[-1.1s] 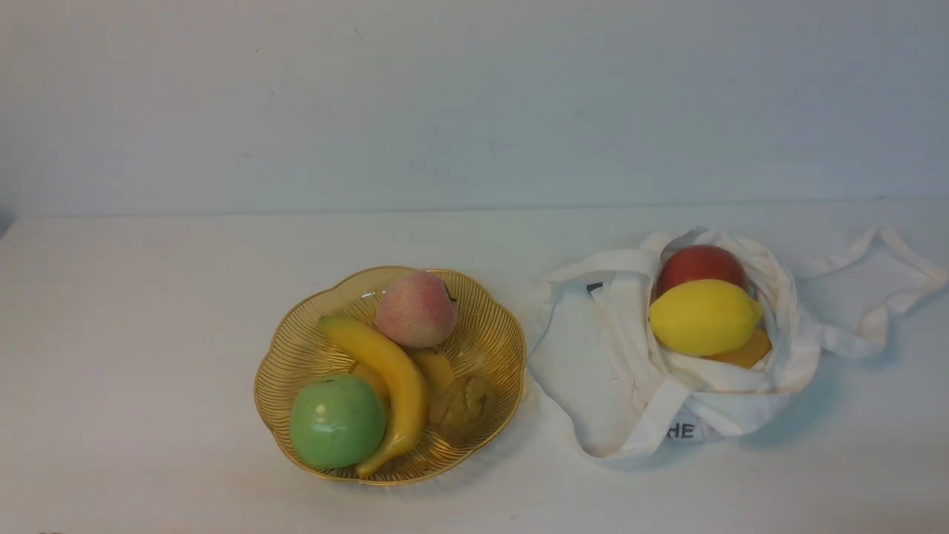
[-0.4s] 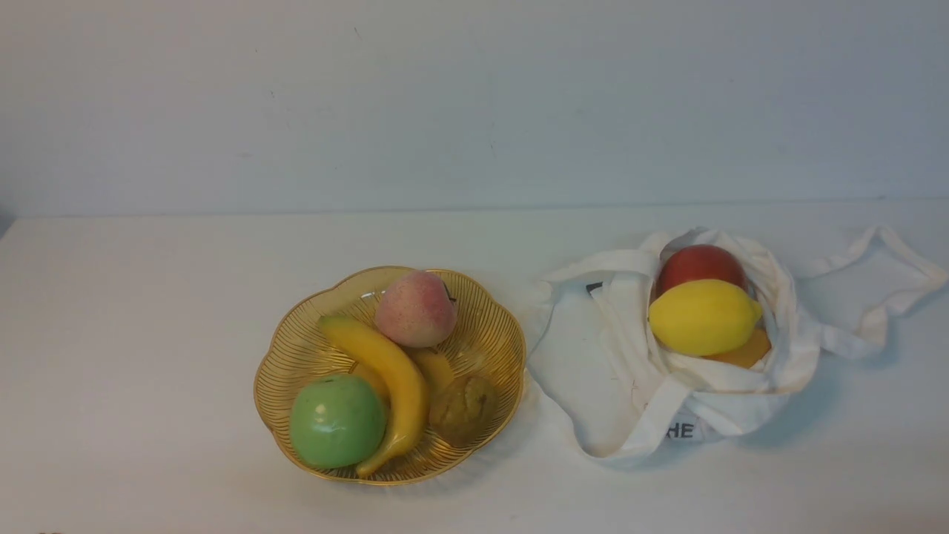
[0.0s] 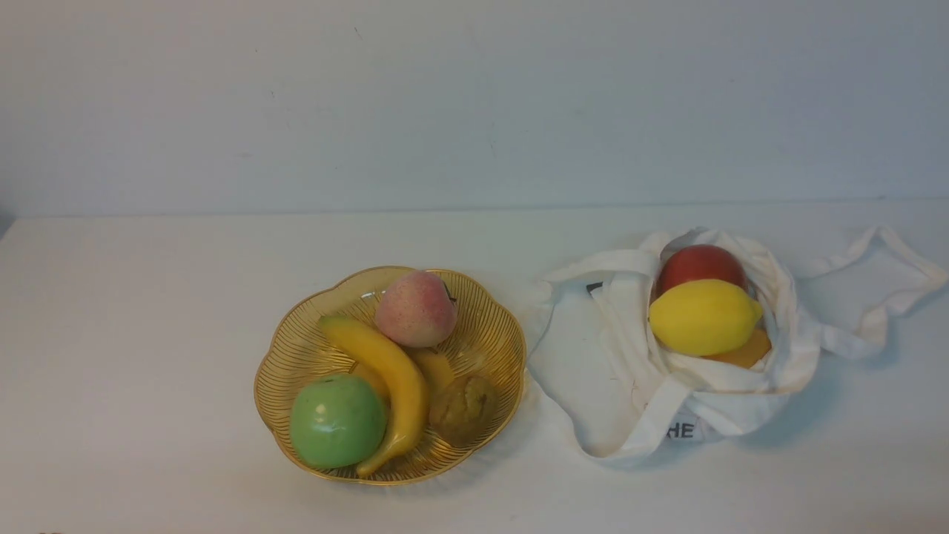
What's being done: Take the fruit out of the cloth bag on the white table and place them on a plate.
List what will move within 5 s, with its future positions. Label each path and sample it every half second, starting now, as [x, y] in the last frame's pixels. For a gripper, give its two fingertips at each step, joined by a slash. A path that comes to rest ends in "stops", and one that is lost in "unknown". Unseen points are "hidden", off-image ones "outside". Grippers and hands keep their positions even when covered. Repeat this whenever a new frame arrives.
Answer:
yellow lemon: [706, 317] [706, 317] [706, 317] [706, 317] [706, 317] [706, 318] [702, 319] [667, 320] [584, 322] [502, 325] [457, 333]
robot's right gripper: outside outside outside outside [824, 261]/[825, 261] [680, 265]/[720, 235] [675, 326]/[726, 286] [686, 343]/[728, 309] [630, 247]/[678, 224] [450, 337]/[491, 304] [455, 348]/[499, 311]

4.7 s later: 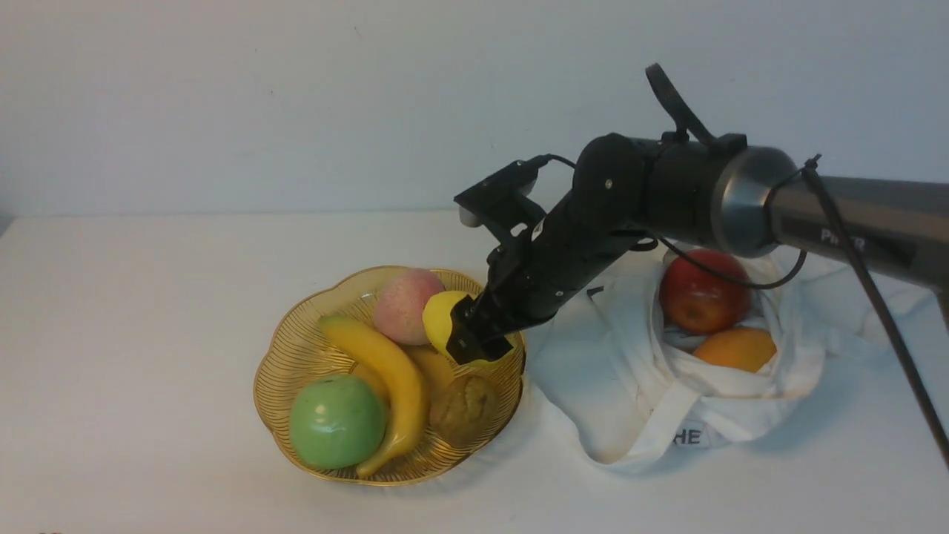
yellow lemon: [464, 326] [451, 339] stops
robot's right gripper: [459, 351]/[497, 317] [459, 351]/[506, 309] [638, 188]/[664, 168] outside outside outside outside outside stops

